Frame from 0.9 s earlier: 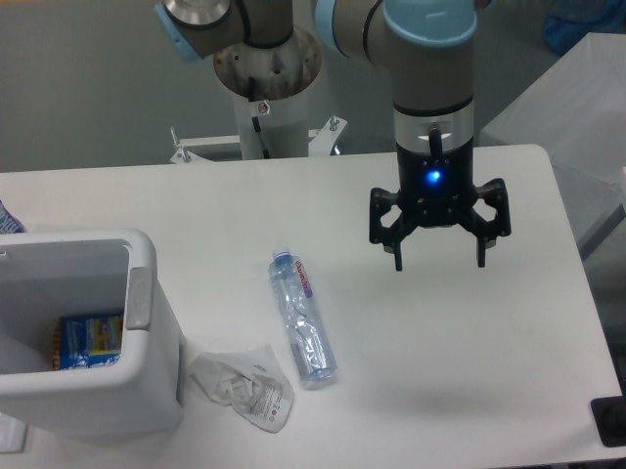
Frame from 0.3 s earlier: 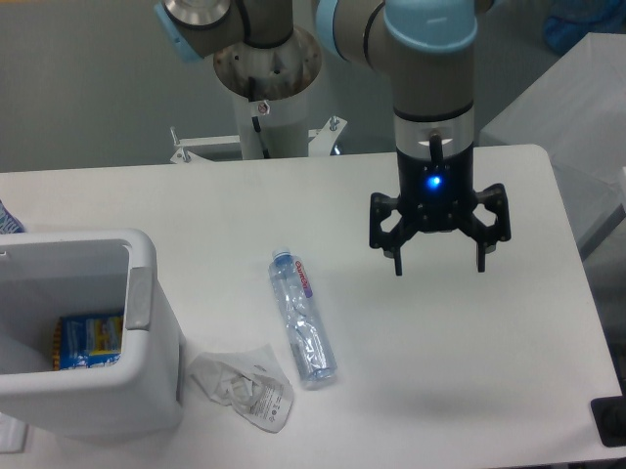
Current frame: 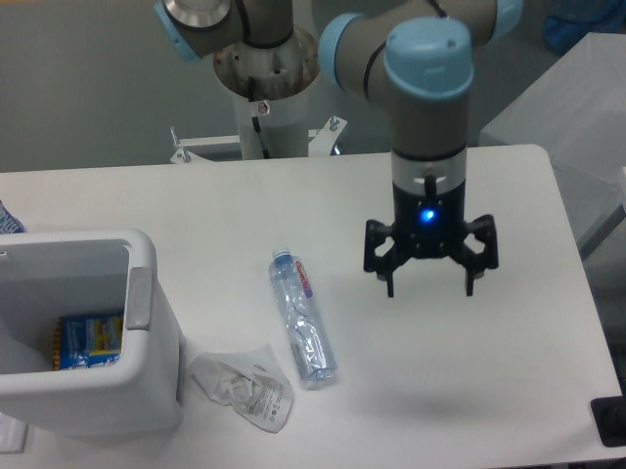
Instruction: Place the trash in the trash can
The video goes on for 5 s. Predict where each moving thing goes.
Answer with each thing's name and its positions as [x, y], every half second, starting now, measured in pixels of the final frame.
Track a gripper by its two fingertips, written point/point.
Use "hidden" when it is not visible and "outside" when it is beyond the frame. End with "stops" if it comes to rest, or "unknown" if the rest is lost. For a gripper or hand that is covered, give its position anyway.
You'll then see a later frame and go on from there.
crumpled white plastic wrapper: [245, 387] [245, 387] [245, 387] [245, 387] [245, 387] [253, 390] [272, 400] [289, 404] [260, 384] [156, 352] [52, 320]
gripper: [470, 292]/[398, 293] [401, 343]/[335, 340] [328, 373]/[269, 362] [287, 394]/[232, 382] [275, 398]/[232, 389] [263, 396]/[252, 393] [273, 397]/[273, 397] [323, 418]/[323, 418] [289, 370]/[289, 370] [97, 317]/[97, 317] [43, 306]/[43, 306]

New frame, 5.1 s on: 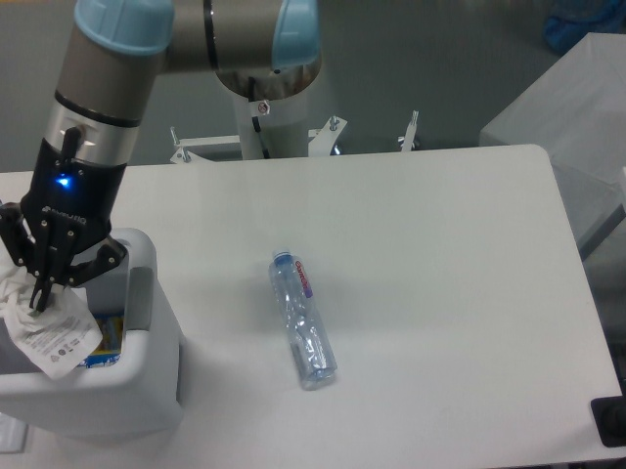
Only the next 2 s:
crumpled white plastic wrapper: [41, 317] [47, 313] [57, 310] [71, 332] [84, 356]
gripper: [41, 306]/[41, 306] [42, 301]/[42, 301] [64, 309]/[61, 308] [111, 315]/[39, 289] [144, 286]/[63, 263]

